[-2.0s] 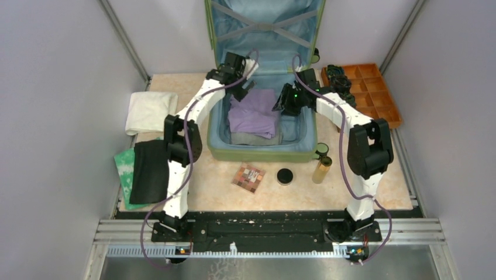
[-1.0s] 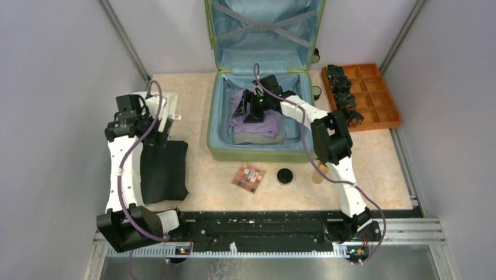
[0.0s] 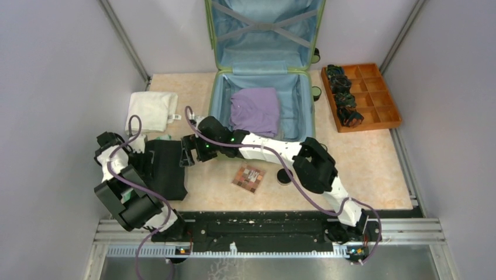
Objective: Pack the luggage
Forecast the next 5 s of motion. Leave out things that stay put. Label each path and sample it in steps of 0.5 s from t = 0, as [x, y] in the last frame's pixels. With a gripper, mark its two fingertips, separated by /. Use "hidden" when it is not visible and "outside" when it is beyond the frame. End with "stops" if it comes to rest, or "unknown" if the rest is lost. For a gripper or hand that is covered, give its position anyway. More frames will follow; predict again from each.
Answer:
robot's right gripper: [182, 164]/[197, 158] [176, 168]/[191, 165] [176, 171]/[185, 170] [178, 170]/[178, 169] [184, 164]/[184, 164] [178, 168]/[192, 165] [177, 170]/[195, 167] [176, 174]/[194, 173] [176, 174]/[184, 173] [179, 171]/[181, 170] [182, 169]/[183, 169]

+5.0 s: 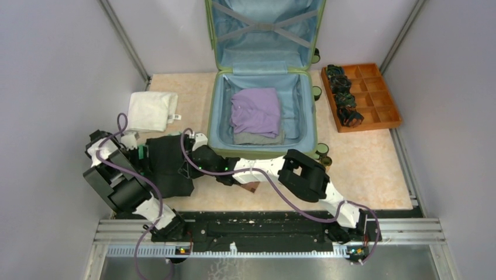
black folded garment: [169, 166] [170, 165] [171, 164] [170, 161] [175, 139] [182, 114] [219, 87] [242, 80] [247, 101] [253, 115] [255, 117]
robot's left gripper: [135, 177]/[153, 173] [133, 179]/[150, 172] [127, 164]/[144, 159] [125, 172]/[142, 167] stops
robot's right gripper: [181, 169]/[183, 169] [182, 169]/[184, 168] [185, 168]/[187, 168] [183, 165]/[185, 165] [179, 138]/[180, 138] [184, 120]/[185, 120] [230, 68]/[231, 69] [248, 67]/[249, 68] [257, 110]/[258, 110] [267, 114]/[270, 114] [272, 102]/[287, 102]

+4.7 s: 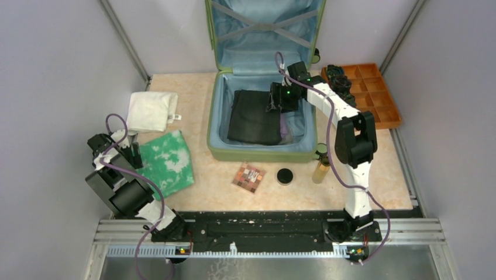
green tie-dye garment: [164, 165] [164, 165] [164, 165] [164, 165] [164, 166] [163, 166] [159, 168] [161, 168] [172, 173] stops
robot's left gripper: [124, 170]/[141, 166] [124, 170]/[141, 166] [122, 170]/[141, 166] [120, 173]/[141, 169] [115, 171]/[138, 168] [123, 187]/[144, 185] [121, 187]/[142, 186] [122, 185]/[144, 182] [122, 183]/[143, 180] [119, 187]/[141, 185] [117, 187]/[139, 185]
robot's right gripper: [267, 112]/[280, 112] [267, 97]/[276, 98] [256, 105]/[260, 106] [222, 108]/[240, 106] [184, 179]/[201, 169] [180, 181]/[194, 174] [182, 177]/[185, 176] [181, 173]/[183, 172] [195, 188]/[197, 187] [184, 191]/[203, 180] [182, 176]/[197, 168]

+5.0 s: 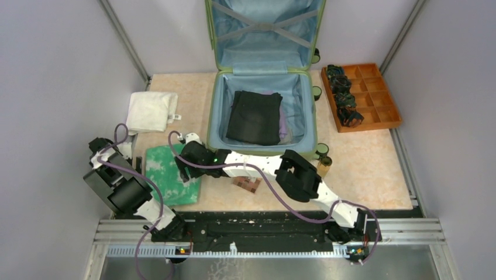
robot's left gripper: [117, 187]/[139, 185] [117, 187]/[139, 185] [120, 186]/[141, 185] [123, 184]/[142, 186] [123, 184]/[142, 186] stops
robot's right gripper: [182, 176]/[197, 168] [190, 181]/[208, 174] [177, 185]/[193, 183] [164, 171]/[177, 170] [161, 171]/[173, 170] [188, 184]/[207, 180] [176, 174]/[193, 175] [179, 178]/[200, 177] [184, 183]/[205, 178] [173, 181]/[192, 181] [175, 184]/[192, 181]

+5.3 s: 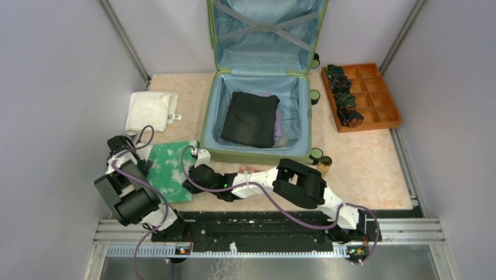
green tie-dye garment: [171, 171] [169, 172] [173, 160] [204, 121] [249, 106] [247, 109] [247, 108] stops
robot's left gripper: [126, 181]/[142, 186] [120, 188]/[140, 189] [123, 189]/[141, 188] [128, 191]/[145, 188] [129, 190]/[145, 188] [129, 190]/[146, 188] [136, 187]/[153, 186] [166, 143]/[181, 147] [201, 104]/[216, 112] [228, 110]/[240, 118] [227, 116]/[239, 124]
robot's right gripper: [185, 184]/[186, 184] [180, 182]/[180, 181] [176, 154]/[176, 153] [210, 100]/[211, 99] [263, 78]/[263, 78] [246, 117]/[258, 118] [267, 106]/[288, 108] [268, 97]/[286, 103] [263, 90]/[280, 95] [277, 65]/[290, 68] [262, 109]/[264, 109]

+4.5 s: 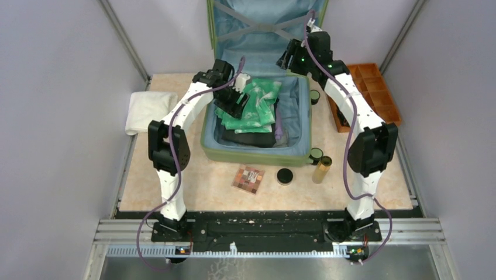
amber bottle with gold cap: [322, 169] [322, 169] [322, 169] [322, 169] [322, 169] [322, 169] [322, 169] hidden hidden hidden [291, 116]
robot's left gripper: [228, 110]/[240, 118] [227, 116]/[239, 124] [227, 116]/[239, 124] [223, 116]/[235, 124] [221, 117]/[235, 125] [198, 107]/[215, 116] [183, 130]/[201, 137] [183, 135]/[201, 142] [181, 134]/[199, 141] [179, 134]/[197, 141] [178, 137]/[196, 144]
robot's right gripper: [277, 65]/[288, 68] [264, 111]/[265, 111] [279, 104]/[281, 104] [259, 113]/[262, 113] [257, 118]/[269, 122] [299, 104]/[323, 110] [319, 164]/[345, 170] [311, 164]/[333, 169] [317, 162]/[327, 164] [317, 134]/[329, 136] [288, 106]/[298, 106]

